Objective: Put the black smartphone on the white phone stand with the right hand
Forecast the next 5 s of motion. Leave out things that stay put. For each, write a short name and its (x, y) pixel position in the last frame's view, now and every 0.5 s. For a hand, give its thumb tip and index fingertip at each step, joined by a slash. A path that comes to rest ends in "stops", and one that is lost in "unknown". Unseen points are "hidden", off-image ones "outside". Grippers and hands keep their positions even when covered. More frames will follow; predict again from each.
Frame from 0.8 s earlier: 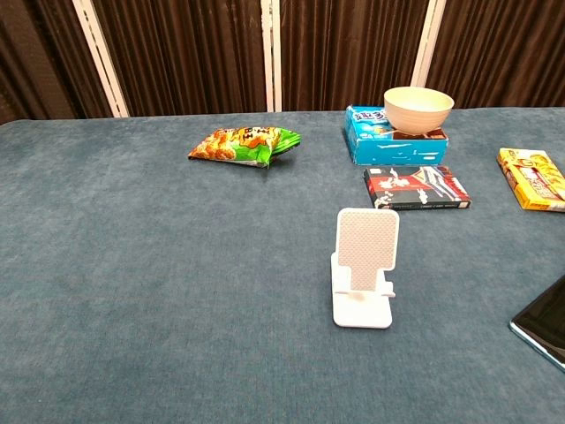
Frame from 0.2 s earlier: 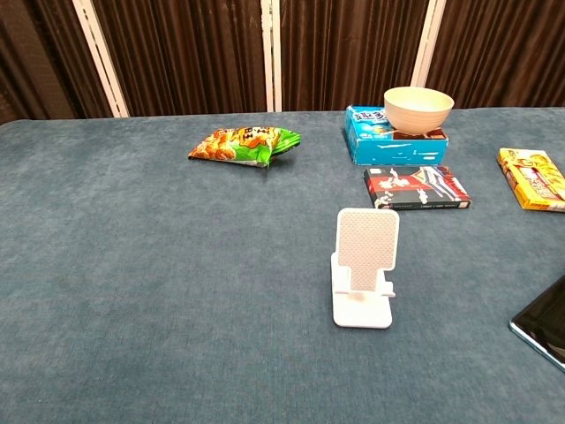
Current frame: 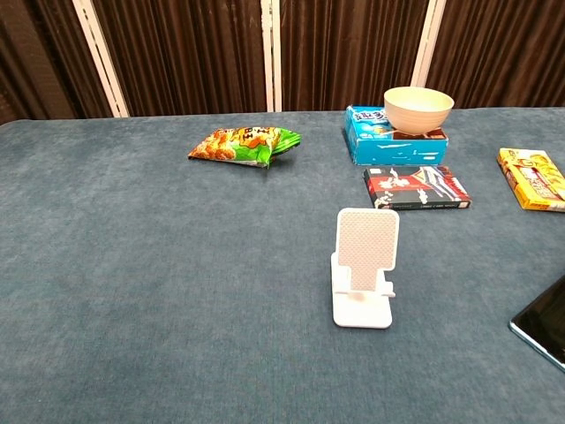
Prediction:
black smartphone: (553, 322) (553, 322) (553, 322) (552, 320) (547, 233) (511, 148) (426, 156) (399, 185) (381, 203) (376, 210) (371, 218)
white and black robot hand: outside (563, 296)/(510, 262) (563, 309)/(506, 279) (561, 318)/(527, 294) (561, 236)/(515, 211) (533, 161)/(468, 145) (441, 181)/(371, 187) (423, 210)/(348, 224) (409, 229)/(331, 246) (403, 237)/(326, 253) (403, 246)/(321, 254)

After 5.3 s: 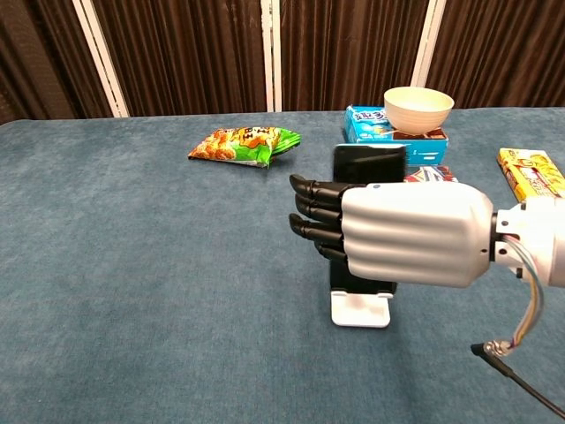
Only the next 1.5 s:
white and black robot hand: (406, 247)/(315, 244) (427, 235)/(314, 216) (496, 177)/(373, 135) outside

